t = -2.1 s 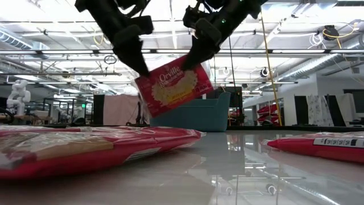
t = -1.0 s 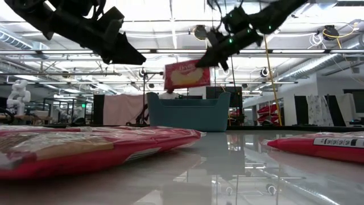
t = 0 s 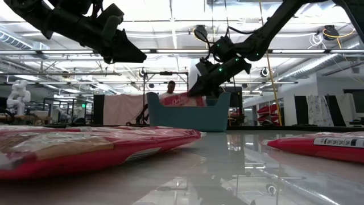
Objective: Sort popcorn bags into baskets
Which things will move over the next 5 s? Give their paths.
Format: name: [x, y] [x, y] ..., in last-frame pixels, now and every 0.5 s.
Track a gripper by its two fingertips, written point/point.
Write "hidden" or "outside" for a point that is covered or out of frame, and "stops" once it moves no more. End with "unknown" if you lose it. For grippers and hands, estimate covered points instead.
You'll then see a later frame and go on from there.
red popcorn bag: [158, 132] [158, 132] [158, 132] [158, 132] [158, 132] [158, 128] [158, 120] [160, 111] [163, 104] [164, 98] [166, 91]
robot's left gripper: [144, 61]/[146, 58] [142, 66]/[144, 63] [140, 68]/[141, 65] [140, 67]/[141, 63] [140, 67]/[141, 63] [139, 68]/[140, 64] [137, 67]/[135, 65] [140, 82]/[137, 89] [150, 96]/[151, 101] [151, 94]/[151, 95] [150, 85]/[150, 85]
robot's right gripper: [187, 95]/[188, 96] [181, 76]/[184, 80] [171, 73]/[173, 75] [180, 89]/[182, 90] [187, 111]/[190, 111] [171, 142]/[175, 135] [168, 119]/[169, 118] [168, 86]/[168, 86] [170, 77]/[170, 77] [175, 63]/[178, 64] [181, 58]/[188, 63]

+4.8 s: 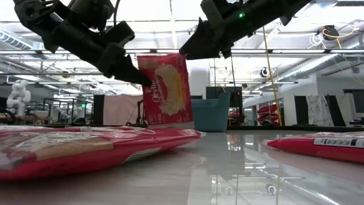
red popcorn bag: [166, 91] [166, 91] [163, 95] [166, 78] [172, 55] [174, 40] [176, 36] [179, 41] [183, 74] [181, 91] [181, 95]
robot's left gripper: [151, 84]/[151, 84] [150, 85]/[150, 84] [148, 88]/[148, 87] [148, 89]/[149, 87] [157, 73]/[157, 68] [164, 51]/[164, 49] [163, 42]/[163, 42] [167, 41]/[167, 41] [172, 81]/[172, 81] [166, 92]/[165, 92] [164, 96]/[164, 96]
robot's right gripper: [180, 53]/[187, 58] [178, 68]/[183, 72] [167, 80]/[168, 81] [173, 61]/[173, 61] [181, 28]/[181, 29] [187, 23]/[187, 24] [199, 45]/[204, 47] [212, 67]/[216, 68] [217, 74]/[221, 75] [223, 84]/[227, 85] [217, 73]/[221, 75]

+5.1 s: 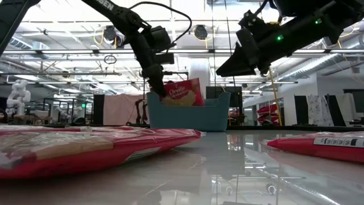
red popcorn bag: [181, 96] [182, 106] hidden hidden hidden hidden hidden hidden hidden hidden hidden
red popcorn bag: [333, 138] [333, 138] [333, 138] [333, 138] [333, 138] [331, 138] [327, 137] [325, 137] [324, 137] [324, 137] [320, 135]
robot's left gripper: [165, 96]/[165, 96] [166, 91]/[167, 93] [167, 65]/[168, 62] [160, 58]/[160, 55] [162, 55]/[160, 52] [163, 53]/[161, 50] [163, 53]/[161, 50] [158, 62]/[156, 60] [159, 61]/[157, 58] [162, 55]/[160, 52] [162, 56]/[160, 52]
robot's right gripper: [217, 73]/[221, 75] [217, 73]/[221, 75] [219, 71]/[222, 73] [253, 74]/[253, 79] [349, 56]/[340, 68] outside/[357, 116] [319, 143]/[308, 135] [294, 111]/[289, 108] outside outside outside

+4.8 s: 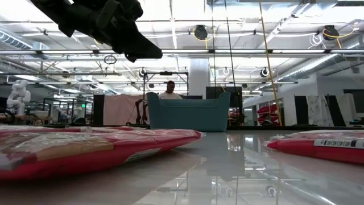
red popcorn bag: [323, 137] [316, 133] [305, 129] [268, 121] [255, 110] [238, 99] [216, 91] [207, 92] [198, 93] [189, 95] [187, 74]
robot's left gripper: [162, 56]/[160, 52] [162, 56]/[160, 52] [164, 42]/[161, 38] [191, 62]/[186, 64] [221, 88]/[222, 100] [229, 93]/[230, 94] [203, 84]/[203, 85] [176, 88]/[176, 88] [177, 87]/[177, 87] [174, 85]/[175, 86] [141, 66]/[143, 66]
robot's right gripper: outside outside [326, 122]/[326, 122] [272, 109]/[272, 109] [251, 80]/[251, 80] [247, 63]/[247, 63] [227, 37]/[229, 40] [188, 49]/[193, 51] [190, 73]/[192, 73] [196, 75]/[196, 75] [197, 46]/[197, 46]

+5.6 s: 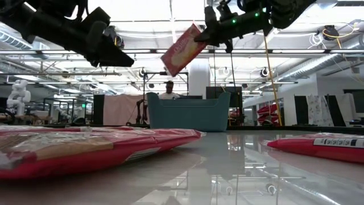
red popcorn bag: [184, 50] [180, 70] [181, 86] [180, 89] [183, 96] [185, 99] hidden hidden hidden hidden hidden
red popcorn bag: [98, 133] [98, 133] [98, 133] [98, 133] [98, 133] [98, 133] [98, 133] [98, 133] [98, 133] [102, 133] [106, 133]
robot's left gripper: [132, 65]/[134, 62] [134, 60]/[135, 57] [135, 57]/[136, 54] [136, 54]/[137, 51] [136, 54]/[137, 51] [136, 54]/[137, 51] [136, 54]/[137, 51] [134, 60]/[135, 57] [120, 76]/[119, 72] [79, 108]/[79, 105] [76, 135]/[77, 135]
robot's right gripper: [194, 39]/[194, 39] [189, 57]/[190, 58] [191, 75]/[191, 75] [189, 80]/[189, 80] [189, 83]/[192, 86] [190, 84]/[196, 88] [193, 86]/[200, 88] [175, 74]/[181, 78] [166, 75]/[170, 79] [165, 69]/[169, 74] [163, 63]/[167, 69]

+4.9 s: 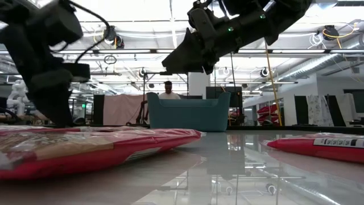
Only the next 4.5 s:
red popcorn bag: [105, 133] [106, 133] [111, 133] [116, 133] [118, 133] [119, 133] [130, 131] [148, 126] [159, 130] [162, 134]
robot's left gripper: [70, 132]/[72, 132] [129, 114]/[131, 114] [109, 125]/[111, 125] [162, 118]/[163, 118] [98, 108]/[98, 107] [86, 129]/[83, 118] [83, 136]/[80, 130] [108, 112]/[107, 112] [122, 98]/[122, 98] [111, 106]/[109, 104]
robot's right gripper: [163, 64]/[167, 69] [164, 64]/[168, 70] [175, 80]/[181, 85] [177, 80]/[182, 85] [188, 99]/[193, 103] [187, 93]/[191, 97] [185, 90]/[189, 94] [184, 89]/[189, 95] [184, 98]/[189, 109] [185, 110]/[192, 120]

